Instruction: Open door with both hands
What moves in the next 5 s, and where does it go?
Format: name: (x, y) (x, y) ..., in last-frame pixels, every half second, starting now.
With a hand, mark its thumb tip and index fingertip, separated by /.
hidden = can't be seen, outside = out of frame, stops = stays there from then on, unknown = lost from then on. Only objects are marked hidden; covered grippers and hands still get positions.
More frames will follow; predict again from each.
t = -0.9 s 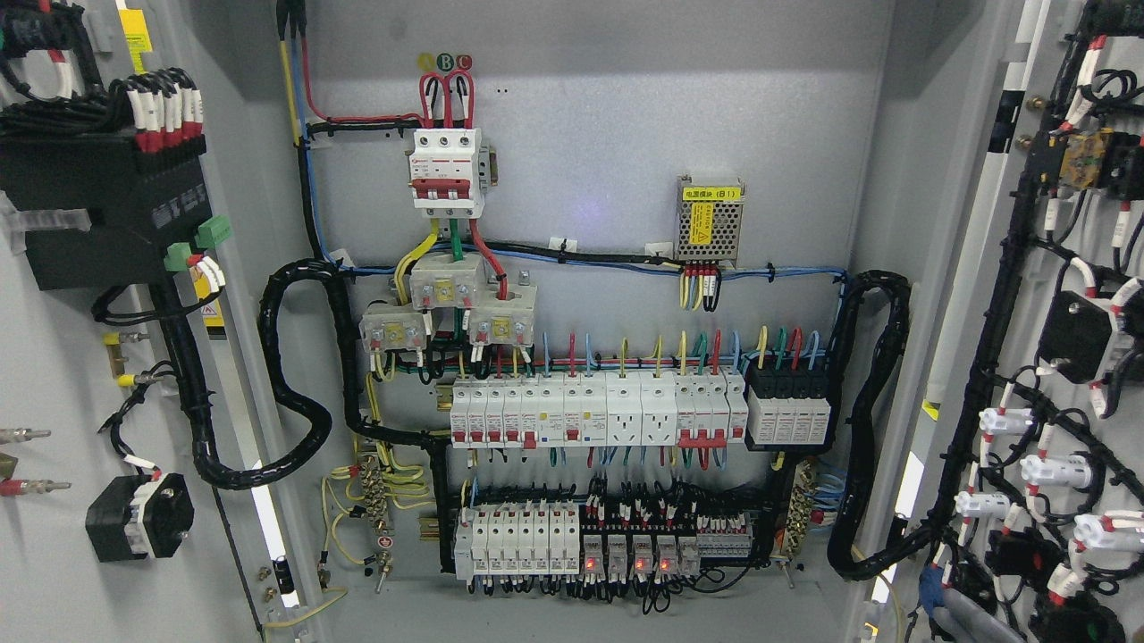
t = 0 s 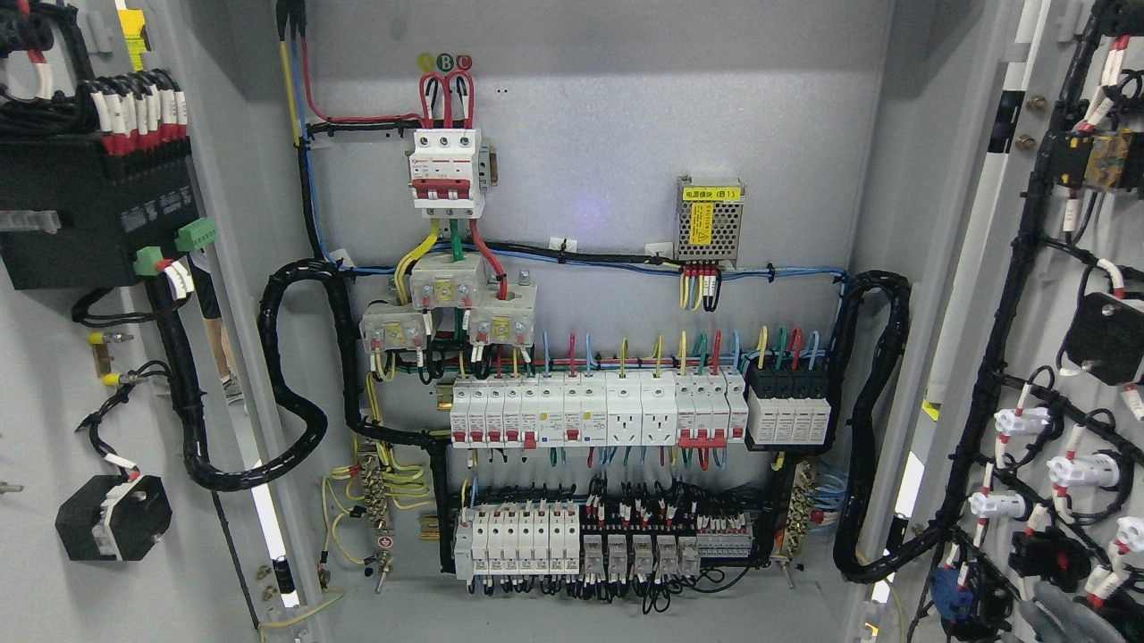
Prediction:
grey cabinet door with black meter: (111, 339) (106, 343) (102, 346) (97, 348) (91, 352) stops
right robot hand: (1037, 629)/(1044, 595) outside outside outside outside outside (1024, 620)/(1039, 597) (1008, 631)/(994, 608) outside outside outside

